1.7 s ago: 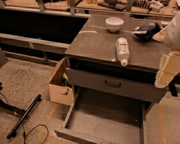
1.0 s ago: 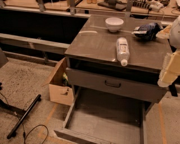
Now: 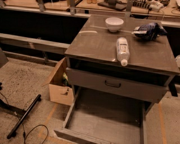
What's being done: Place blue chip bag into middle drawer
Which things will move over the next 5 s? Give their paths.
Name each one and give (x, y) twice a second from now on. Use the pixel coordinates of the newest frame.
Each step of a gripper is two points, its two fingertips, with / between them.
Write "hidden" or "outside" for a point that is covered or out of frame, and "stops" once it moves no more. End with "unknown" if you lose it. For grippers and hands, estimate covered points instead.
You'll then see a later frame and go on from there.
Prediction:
robot gripper: outside outside outside (169, 69)/(179, 28) (160, 60)/(179, 20) (155, 53)/(177, 14) (155, 54)/(175, 14) (153, 53)/(173, 14) (150, 48)/(168, 11) (148, 45)/(165, 9) (144, 43)/(160, 7)

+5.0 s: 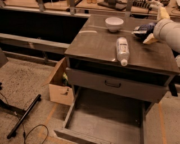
blue chip bag: (149, 31) (149, 31) (149, 31) (147, 31) (146, 30) (149, 30) (157, 33) (164, 41) (167, 45) (169, 50) (172, 60)
robot gripper: (144, 43)/(160, 7) (141, 40)/(156, 9) (139, 37)/(150, 14) (139, 32)/(144, 21) (140, 29)/(142, 24) (144, 28)/(146, 24) (154, 29)/(156, 25) (161, 34)/(163, 30) (164, 38)/(166, 33) (167, 42)/(169, 38) (173, 52)/(175, 48)

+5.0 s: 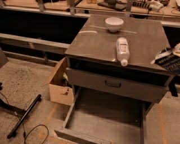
blue chip bag: (172, 60) (166, 67) (160, 73) (155, 86) (149, 98) (134, 104) (118, 110) (107, 115) (106, 115) (106, 116) (104, 119)
robot gripper: (173, 52)/(175, 48) (168, 59)/(170, 54) (163, 65)/(165, 60) (157, 78)/(158, 72) (150, 90)/(151, 85) (134, 98)/(136, 93) (118, 106)/(120, 101) (106, 112)/(108, 107) (105, 113)/(107, 108) (105, 113)/(107, 108) (105, 118)/(109, 105)

